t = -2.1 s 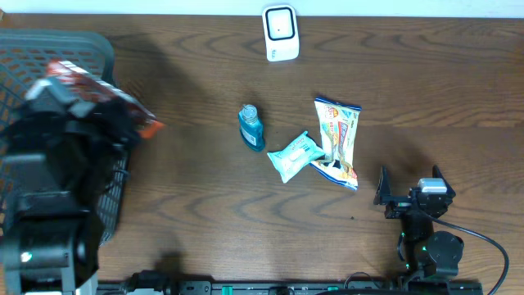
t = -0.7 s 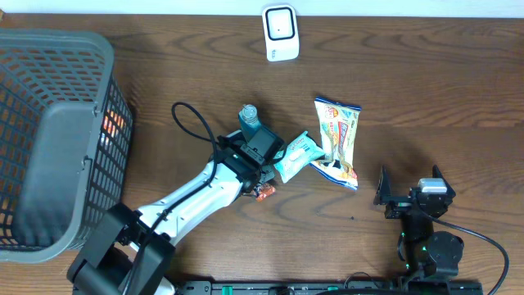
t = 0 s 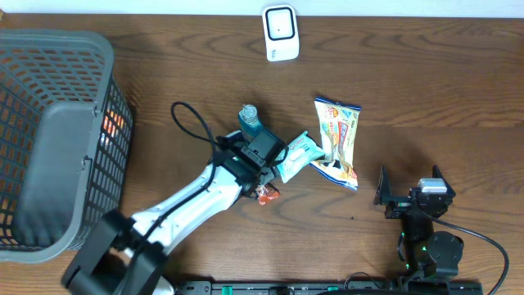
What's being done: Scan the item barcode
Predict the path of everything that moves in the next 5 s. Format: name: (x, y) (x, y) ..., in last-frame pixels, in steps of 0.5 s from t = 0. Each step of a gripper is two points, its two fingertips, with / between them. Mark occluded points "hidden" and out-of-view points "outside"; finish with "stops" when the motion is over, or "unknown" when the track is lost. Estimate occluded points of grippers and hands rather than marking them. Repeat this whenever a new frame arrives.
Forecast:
small orange and white packet: (113, 125) hidden hidden (113, 125) (113, 125) (113, 125) (113, 125) (111, 126) (105, 130) (81, 117) (52, 98)
robot's left gripper: (236, 180)/(265, 166) (215, 133)/(254, 118) (130, 76)/(175, 51) (29, 118)/(65, 74) (32, 143)/(57, 100) (59, 148)/(82, 112) (80, 145)/(106, 116) (97, 140)/(109, 127) (98, 142)/(99, 140) (54, 119)/(56, 117) (43, 118)/(45, 116)

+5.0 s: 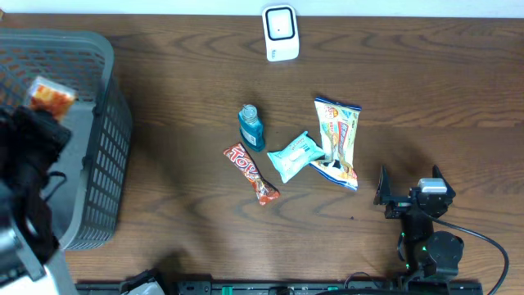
small orange and white packet: (52, 98) (135, 83) (228, 92) (305, 116) hidden hidden (312, 179) stops
robot's left gripper: (43, 118)/(45, 116) (129, 92)/(131, 90) (212, 81)/(215, 80) (297, 138)/(300, 138) (321, 170)/(324, 170) (285, 183)/(317, 179) (262, 138)/(307, 130) (190, 84)/(236, 69) (102, 12)/outside (46, 80)/(127, 84) (43, 126)/(127, 146)

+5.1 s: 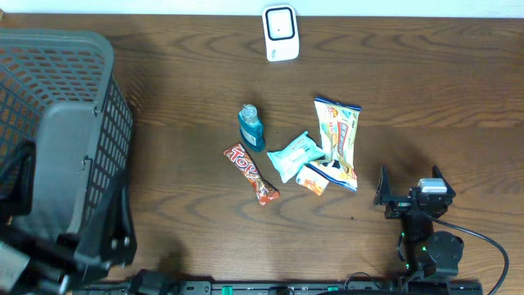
small orange and white packet: (312, 179) (312, 179) (312, 179) (312, 179) (312, 179) (312, 179) (312, 179) (312, 179) (312, 179) (312, 179) (311, 194)
robot's left gripper: (40, 139)/(126, 165) (9, 261)/(107, 287) outside outside outside outside outside (19, 272)/(106, 284) stops
robot's right gripper: (385, 167)/(432, 166) (385, 167)/(432, 166) (385, 167)/(432, 166) (385, 167)/(432, 166) (385, 167)/(432, 166) (385, 166)/(431, 167) (379, 164)/(407, 169) (387, 162)/(387, 162) (370, 144)/(402, 138) (357, 107)/(365, 111) (323, 144)/(323, 144)

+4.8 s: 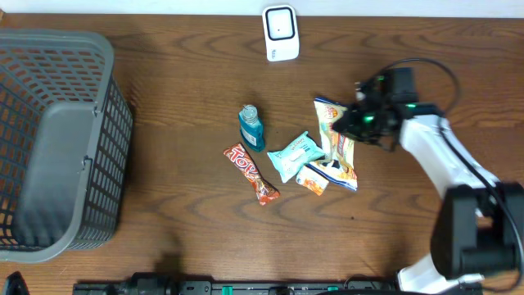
small orange and white packet: (312, 179) (310, 216) stops
yellow snack bag with blue edges: (337, 143) (353, 147) (356, 147) (356, 148) (355, 147) (355, 146) (355, 146) (331, 147) (307, 147) (299, 143) (305, 139)
robot's left gripper: (21, 269)/(108, 281) (21, 269)/(107, 281) (21, 269)/(108, 281) (19, 270)/(106, 282) (19, 271)/(106, 283) (19, 271)/(106, 283) (18, 271)/(106, 284) (18, 272)/(105, 284) (18, 272)/(105, 284) (18, 272)/(105, 284) (47, 214)/(123, 222)
robot's right gripper: (330, 127)/(330, 127) (340, 139)/(340, 139) (363, 119)/(367, 120) (354, 163)/(364, 166) (337, 118)/(366, 120) (325, 147)/(356, 141) (350, 159)/(362, 156) (330, 155)/(332, 154) (310, 164)/(310, 164) (302, 160)/(302, 159) (309, 161)/(309, 160)

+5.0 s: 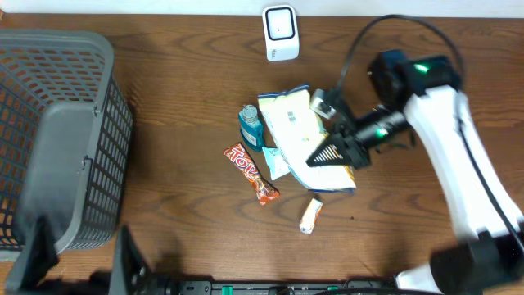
yellow snack bag with blue edges: (305, 139) (332, 170) (335, 168) (332, 124) (328, 79) (315, 32) (311, 24) (311, 25) (316, 28) (324, 28) (395, 67)
robot's left gripper: (47, 214)/(123, 222) (86, 180)/(146, 182) (141, 157)/(187, 166) (156, 167)/(197, 173) (160, 179)/(200, 183) stops
robot's right gripper: (309, 161)/(309, 160) (334, 186)/(335, 185) (339, 185)/(339, 183) (345, 143)/(346, 142) (332, 95)/(333, 94) (324, 57)/(325, 56) (318, 34)/(319, 33) (316, 39)/(317, 38) (322, 30)/(323, 29) (332, 29)/(333, 28) (447, 83)/(448, 82)

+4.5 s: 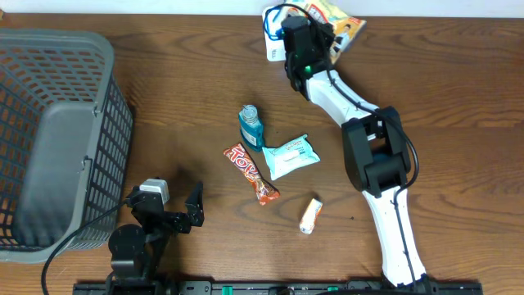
yellow snack bag with blue edges: (324, 28) (395, 67) (465, 106) (522, 137) stops
robot's right gripper: (332, 29)/(333, 28) (447, 83)/(448, 82) outside outside (431, 71)/(458, 108) (351, 107)/(390, 123) (332, 152)/(372, 158) (308, 199)/(331, 205) (298, 209)/(318, 212) (307, 217)/(317, 219) (310, 217)/(322, 219)

